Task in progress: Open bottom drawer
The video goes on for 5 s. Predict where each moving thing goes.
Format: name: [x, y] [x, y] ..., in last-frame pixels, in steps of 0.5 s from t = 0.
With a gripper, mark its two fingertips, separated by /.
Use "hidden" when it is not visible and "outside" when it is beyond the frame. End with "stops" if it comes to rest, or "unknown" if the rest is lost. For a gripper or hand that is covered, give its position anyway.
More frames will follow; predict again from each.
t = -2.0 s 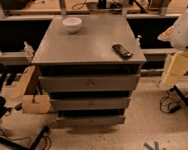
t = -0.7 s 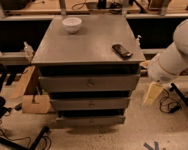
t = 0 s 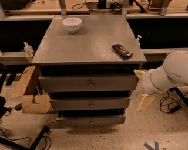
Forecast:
white gripper with yellow fingers: [134, 71]/[140, 110] [131, 78]/[137, 116] [129, 86]/[134, 122] [127, 94]/[131, 128] [123, 103]/[127, 134] [119, 105]/[123, 134] [109, 108]/[112, 135] [107, 110]/[109, 135] [105, 111]/[107, 135] [103, 112]/[105, 135] [103, 113]/[104, 134]

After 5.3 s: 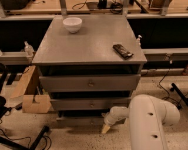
white gripper with yellow fingers: [102, 114]/[103, 133] [103, 117]/[104, 130] [104, 121]/[105, 128] [105, 122]/[106, 127] [106, 119]/[106, 128] [106, 116]/[107, 130] [106, 116]/[107, 130] [105, 116]/[106, 129] [105, 116]/[106, 127] stops

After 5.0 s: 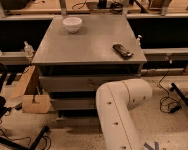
gray wooden drawer: [91, 118] [91, 118] [91, 118] [91, 118] [91, 118] [91, 119] [91, 120] [91, 121] [91, 122] [91, 123] [91, 124]
white gripper with yellow fingers: [105, 117]/[105, 127] [105, 118]/[105, 125] [105, 118]/[105, 124] [104, 118]/[105, 123] [104, 118]/[105, 122] [105, 120]/[105, 123] [105, 122]/[106, 125] [106, 124]/[107, 127] [107, 126]/[108, 129] [108, 128]/[108, 131] [108, 130]/[109, 133]

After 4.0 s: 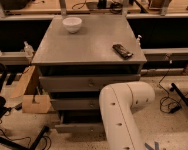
gray wooden drawer: [91, 122] [91, 123] [91, 124] [91, 125] [91, 125] [91, 126] [91, 127] [91, 127] [92, 128] stops
white gripper with yellow fingers: [107, 126]/[108, 129] [108, 128]/[108, 131] [108, 130]/[109, 133] [109, 131]/[109, 134] [109, 133]/[110, 136] [109, 134]/[110, 137] [109, 135]/[110, 138] [110, 137]/[111, 140] [110, 138]/[111, 142] [110, 139]/[110, 144] [110, 139]/[110, 145]

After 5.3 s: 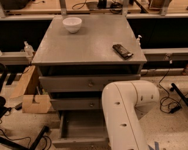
white gripper with yellow fingers: [110, 138]/[110, 146] [110, 136]/[110, 147] [110, 133]/[111, 148] [110, 131]/[111, 149] [110, 129]/[111, 149] [109, 128]/[111, 148] stops

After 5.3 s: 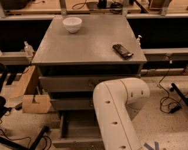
white gripper with yellow fingers: [108, 127]/[110, 147] [108, 127]/[110, 147] [108, 127]/[110, 147] [109, 127]/[110, 145] [110, 126]/[111, 137] [112, 125]/[113, 130] [114, 125]/[115, 128] [112, 127]/[113, 130] [108, 127]/[109, 130] [104, 127]/[105, 129] [103, 130]/[104, 133]

